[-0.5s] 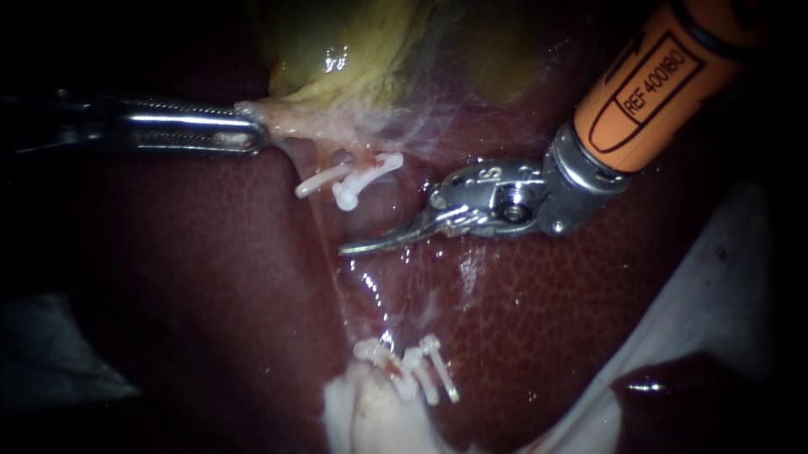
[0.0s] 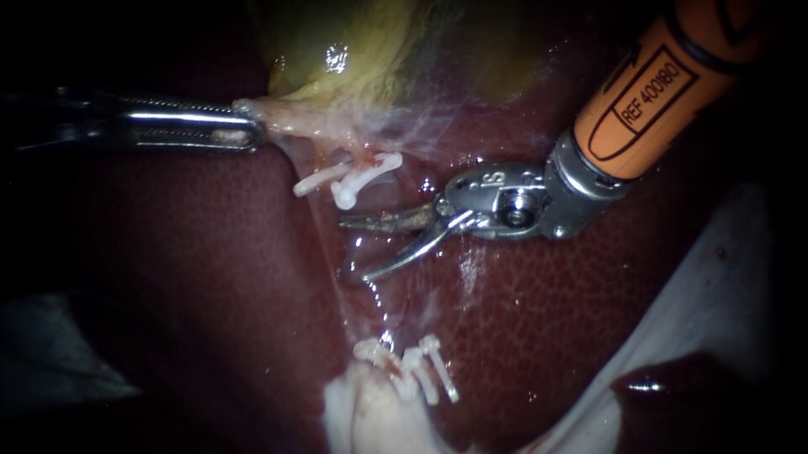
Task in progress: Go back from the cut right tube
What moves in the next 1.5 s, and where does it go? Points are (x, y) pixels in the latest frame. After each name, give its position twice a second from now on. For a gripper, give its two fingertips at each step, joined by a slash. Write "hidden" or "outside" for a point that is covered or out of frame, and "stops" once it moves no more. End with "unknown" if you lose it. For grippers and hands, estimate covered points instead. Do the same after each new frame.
gallbladder with clipped tubes: (369, 78) (369, 78) (369, 78) (381, 88)
left gripper: (263, 136)/(255, 117) (263, 136)/(255, 117) (261, 135)/(254, 116) (309, 165)/(303, 150)
right scissor gripper: (362, 280)/(338, 223) (441, 293)/(424, 226) (492, 296)/(484, 223) (496, 295)/(492, 222)

